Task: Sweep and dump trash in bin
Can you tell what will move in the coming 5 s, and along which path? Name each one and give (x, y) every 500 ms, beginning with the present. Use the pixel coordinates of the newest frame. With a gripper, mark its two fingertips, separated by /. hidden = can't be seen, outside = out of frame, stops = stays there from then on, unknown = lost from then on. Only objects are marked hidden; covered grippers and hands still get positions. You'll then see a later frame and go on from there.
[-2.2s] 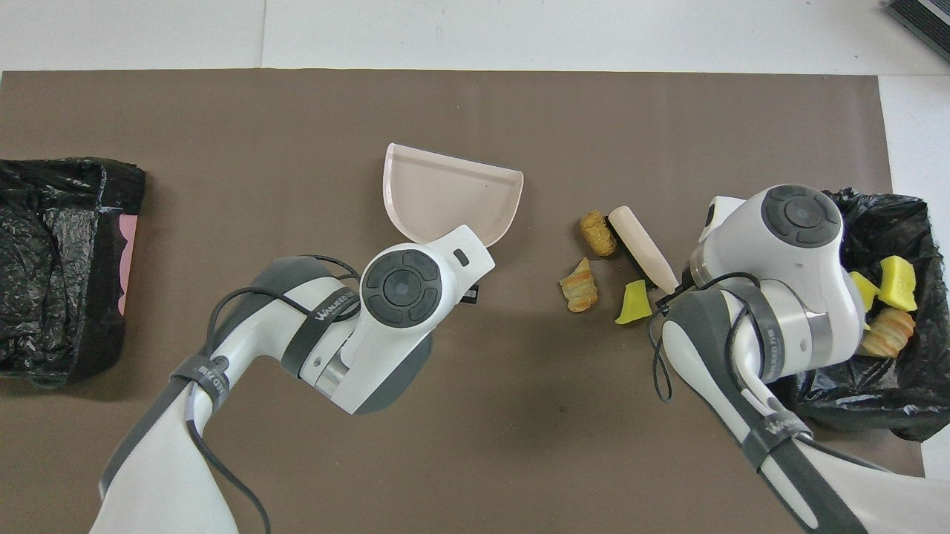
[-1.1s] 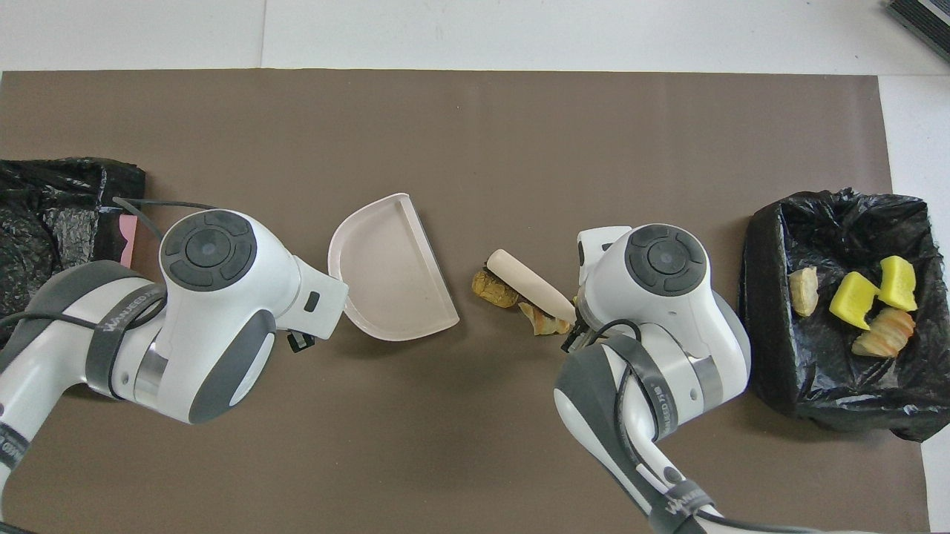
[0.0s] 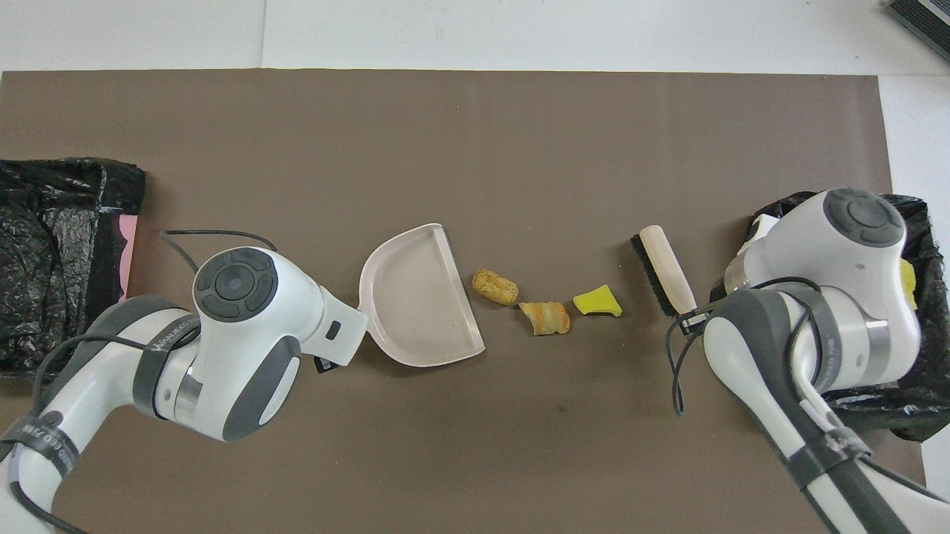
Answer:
beige dustpan: (407, 301) (407, 302) (408, 303) (408, 304) (408, 304) (403, 300) (371, 270) (289, 225) (166, 227) (69, 245) (11, 263)
beige hand brush: (678, 306) (655, 344) (614, 345) (533, 339) (476, 352) (513, 338) (530, 341) (490, 385) (445, 434) (437, 444) (439, 451)
brown nugget: (494, 288) (494, 288) (494, 288) (459, 286) (404, 310) (391, 310) (363, 282) (284, 240) (162, 244) (58, 261) (2, 270)
striped croissant piece: (543, 317) (543, 317) (542, 317) (495, 321) (435, 341) (427, 333) (406, 296) (336, 246) (220, 250) (111, 275) (34, 288)
yellow and green sponge piece: (597, 301) (597, 301) (568, 289) (491, 280) (423, 294) (409, 288) (379, 255) (297, 209) (179, 212) (74, 233) (16, 243)
robot's left gripper: (331, 337)/(325, 319) (332, 340)/(326, 323) (332, 342)/(326, 325) (332, 344)/(326, 326) (332, 344)/(326, 327) (336, 349)/(329, 333) (332, 339)/(319, 326) (243, 300)/(226, 290) (95, 308)/(79, 295) outside outside
robot's right gripper: (701, 329)/(687, 334) (676, 379)/(661, 381) (633, 373)/(618, 375) (548, 363)/(533, 367) (481, 382)/(467, 387) (543, 361)/(528, 364) (559, 364)/(543, 366) (500, 432)/(483, 434) (459, 471)/(443, 473) (442, 476)/(427, 477) (452, 472)/(403, 474)

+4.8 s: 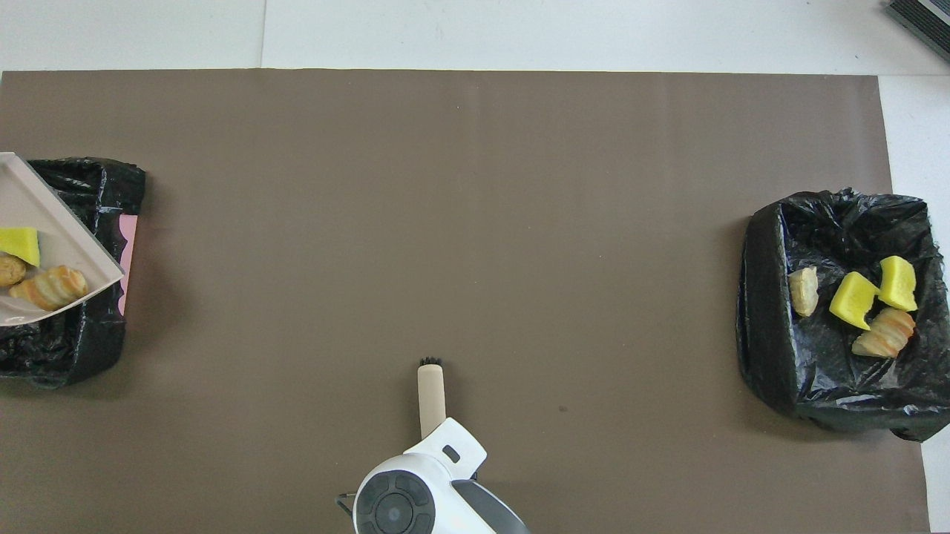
beige dustpan: (18, 255) (1, 273) hidden hidden hidden (4, 205) (64, 214) (219, 235) (373, 215) (451, 203) (480, 209)
brown nugget: (2, 270) hidden hidden hidden (58, 259) (62, 258) hidden hidden (62, 258) stops
striped croissant piece: (50, 288) (11, 288) (9, 311) (11, 307) (10, 303) (6, 303) (6, 303) hidden (6, 303) stops
yellow and green sponge piece: (16, 243) hidden (2, 271) (13, 258) (39, 242) (43, 243) hidden hidden (43, 243) stops
robot's left gripper: outside outside outside outside outside outside outside (165, 318)/(144, 306) (359, 305)/(338, 301) (462, 284)/(443, 284) (501, 283)/(483, 284)
robot's right gripper: (447, 476)/(418, 477) (459, 456)/(398, 455) (503, 416)/(435, 416) (565, 357)/(494, 363) (659, 301)/(589, 315) (773, 260)/(708, 278) (918, 252)/(845, 262) (927, 251)/(843, 254) (927, 257)/(843, 259) (946, 272)/(859, 273) (941, 272)/(854, 274)

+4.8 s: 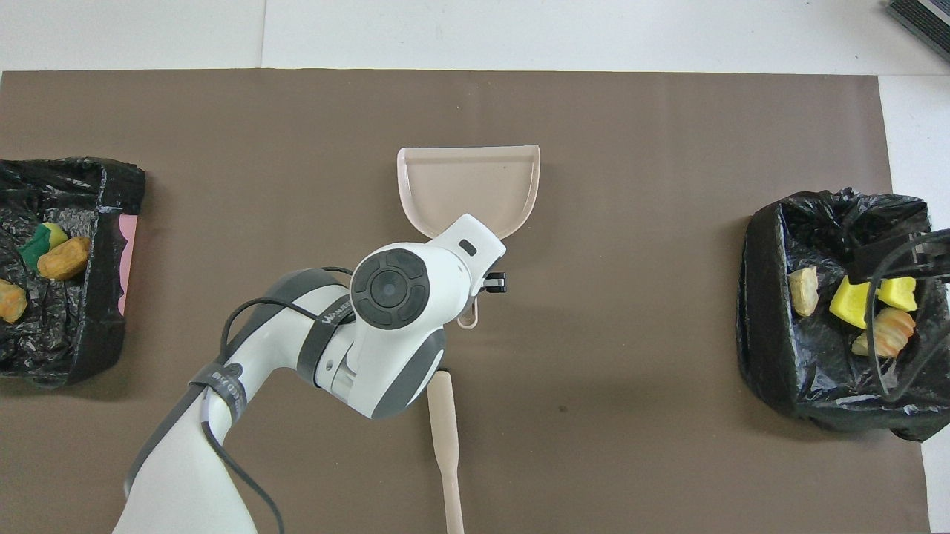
beige dustpan: (469, 203) (493, 215) stops
robot's left gripper: (479, 280)/(460, 280) (503, 287)/(485, 288) (512, 289)/(468, 291) (463, 271)/(406, 277) (375, 267)/(315, 266) (271, 280)/(210, 274) (199, 278)/(136, 272) (128, 265)/(55, 256) (82, 264)/outside (89, 270)/(4, 259) (87, 282)/(2, 272)

